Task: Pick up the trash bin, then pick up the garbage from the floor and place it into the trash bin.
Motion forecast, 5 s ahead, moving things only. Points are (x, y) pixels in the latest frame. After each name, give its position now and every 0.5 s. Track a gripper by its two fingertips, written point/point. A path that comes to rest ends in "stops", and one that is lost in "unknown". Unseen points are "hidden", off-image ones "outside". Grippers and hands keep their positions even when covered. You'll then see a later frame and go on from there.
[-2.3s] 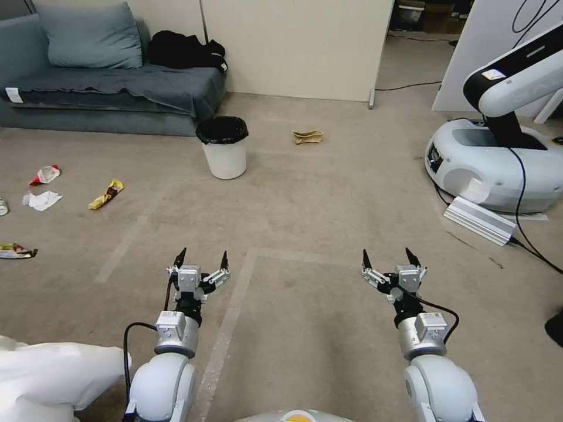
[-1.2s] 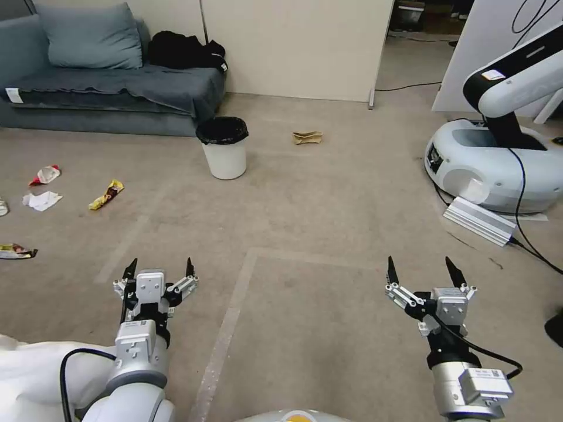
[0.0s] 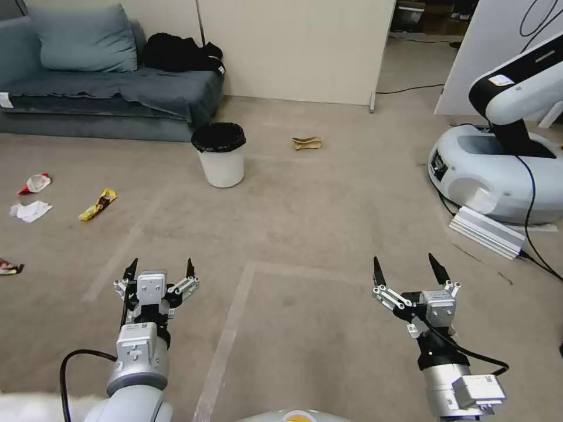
white trash bin with black liner: (220, 155) (214, 170) (208, 184) (200, 204) (190, 232) (180, 259) (176, 270) stops
crumpled brown paper bag: (307, 142) (308, 154) (309, 165) (311, 180) (314, 199) (317, 218) (318, 226) stops
robot's left gripper: (136, 261)/(189, 259) (136, 262)/(189, 260) (134, 261)/(188, 259) (132, 261)/(186, 259) (131, 260)/(186, 258) (131, 260)/(186, 258) (131, 261)/(186, 258) (112, 255)/(168, 247) (104, 273)/(152, 258) (93, 286)/(139, 268) (109, 287)/(150, 269)

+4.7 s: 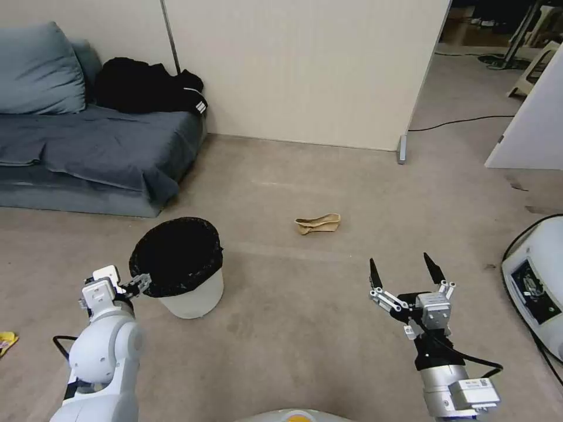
white trash bin with black liner: (177, 268) (177, 268) (176, 270) (173, 270) (175, 272) (181, 278) (186, 282) (192, 286) (194, 288) (191, 290) (187, 292)
crumpled brown paper bag: (318, 224) (318, 224) (318, 224) (318, 224) (318, 224) (318, 224) (318, 225) (318, 226) (319, 234) (321, 244) (321, 246)
robot's left gripper: (94, 290)/(139, 272) (117, 281)/(156, 264) (125, 281)/(156, 267) (120, 283)/(132, 277) (133, 286)/(136, 285) (138, 279)/(138, 279) (139, 269)/(139, 269) (139, 279)/(140, 279) (140, 280)/(140, 280) (137, 282)/(138, 282) (133, 284)/(133, 284)
robot's right gripper: (424, 256)/(372, 261) (425, 258)/(374, 263) (424, 260)/(373, 266) (423, 260)/(372, 267) (448, 240)/(390, 247) (424, 228)/(369, 240) (418, 242)/(367, 246) (410, 245)/(360, 251) (408, 246)/(358, 251) (403, 243)/(354, 251) (384, 216)/(344, 234)

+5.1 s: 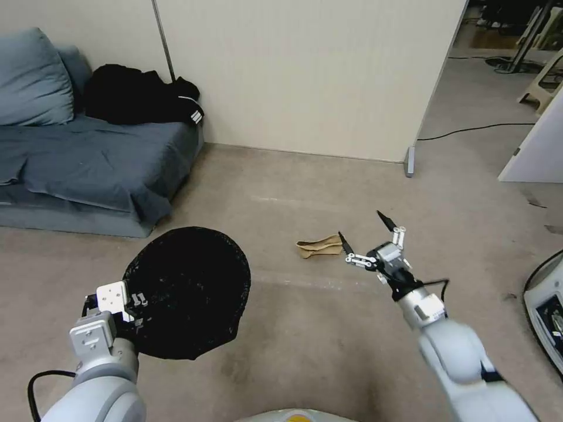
white trash bin with black liner: (186, 293) (184, 296) (183, 301) (182, 306) (181, 314) (182, 315) (185, 313) stops
robot's left gripper: (132, 284)/(132, 284) (129, 288)/(129, 288) (128, 292)/(128, 291) (127, 296)/(127, 296) (125, 304)/(125, 304) (126, 304)/(127, 304) (129, 302)/(129, 302) (130, 304)/(130, 304) (130, 305)/(130, 305) (130, 301)/(131, 301) (134, 300)/(134, 300)
robot's right gripper: (375, 212)/(339, 234) (340, 232)/(328, 262) (318, 243)/(317, 273) (324, 241)/(321, 269) (337, 237)/(328, 262) (342, 237)/(329, 259) (332, 238)/(326, 248) (328, 254)/(328, 255) (329, 252)/(329, 253) (324, 238)/(320, 247) (322, 236)/(316, 260)

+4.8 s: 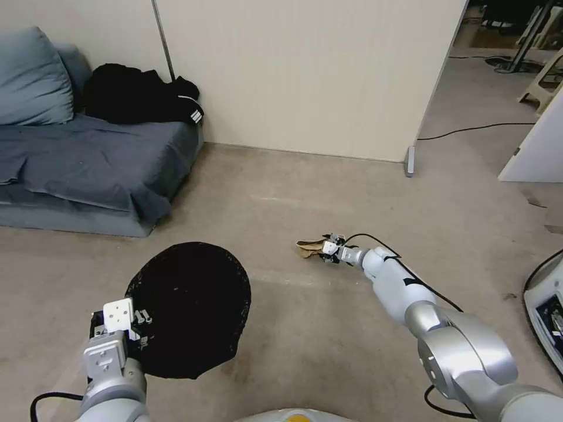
white trash bin with black liner: (187, 310) (190, 313) (195, 309) (202, 304) (205, 306) (207, 307) (211, 308) (214, 309) (216, 310) (218, 305) (219, 298)
crumpled brown paper bag: (321, 246) (321, 246) (321, 246) (321, 246) (321, 246) (320, 246) (320, 246) (320, 246) (320, 246) (314, 227) (307, 203)
robot's left gripper: (133, 300)/(133, 300) (135, 301)/(135, 301) (141, 297)/(141, 297) (150, 291)/(150, 291) (154, 293)/(155, 293) (158, 292)/(158, 292) (160, 292)/(161, 292) (163, 294)/(163, 294) (165, 294)/(166, 294) (166, 289)/(167, 289) (170, 279)/(170, 279)
robot's right gripper: (324, 236)/(319, 254) (325, 233)/(318, 258) (330, 237)/(320, 260) (337, 241)/(325, 263) (334, 245)/(319, 265) (337, 236)/(324, 257) (337, 236)/(326, 252) (331, 243)/(328, 248) (331, 250)/(331, 250) (321, 244)/(321, 244) (320, 206)/(320, 206)

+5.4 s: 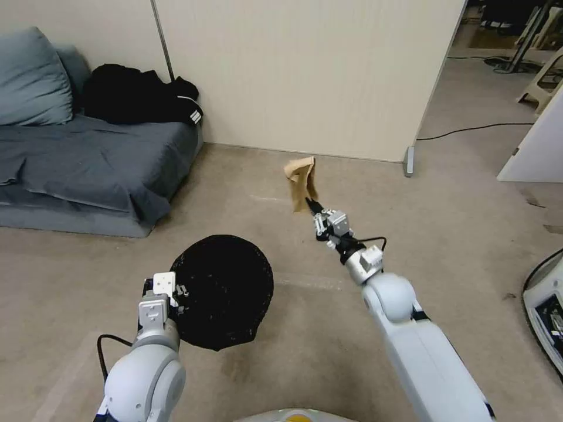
crumpled brown paper bag: (302, 184) (245, 218) (219, 248) (216, 277) (211, 295) (207, 296) (206, 296) (211, 290) (210, 290) (211, 294) (210, 297)
robot's right gripper: (301, 202)/(300, 202) (254, 235)/(254, 235) (231, 252)/(231, 252) (233, 264)/(220, 278) (250, 269)/(221, 303) (325, 190)/(279, 210) (371, 225)/(325, 230) (369, 238)/(324, 243) (356, 233)/(311, 244) (355, 237)/(310, 246) (355, 239)/(310, 248)

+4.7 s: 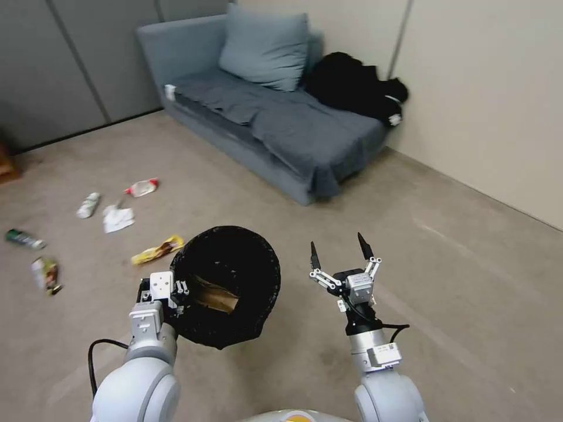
white trash bin with black liner: (224, 287) (223, 289) (223, 290) (223, 291) (223, 290) (223, 290) (223, 289) (223, 289) (221, 290) (218, 294) (216, 298)
crumpled brown paper bag: (211, 295) (209, 298) (209, 300) (209, 301) (210, 299) (210, 299) (209, 297) (209, 298) (207, 299) (204, 303) (202, 307)
robot's left gripper: (177, 269)/(177, 269) (175, 271)/(175, 271) (173, 273)/(174, 273) (174, 272)/(175, 272) (175, 272)/(175, 272) (175, 272)/(175, 272) (174, 271)/(174, 271) (173, 271)/(174, 271) (172, 271)/(172, 271) (169, 277)/(169, 277) (167, 282)/(167, 282)
robot's right gripper: (356, 237)/(311, 246) (352, 241)/(308, 250) (349, 242)/(306, 251) (348, 243)/(305, 252) (349, 243)/(306, 252) (350, 243)/(308, 252) (351, 244)/(309, 253) (349, 243)/(307, 254) (361, 234)/(321, 247) (354, 253)/(333, 278) (344, 287)/(334, 316)

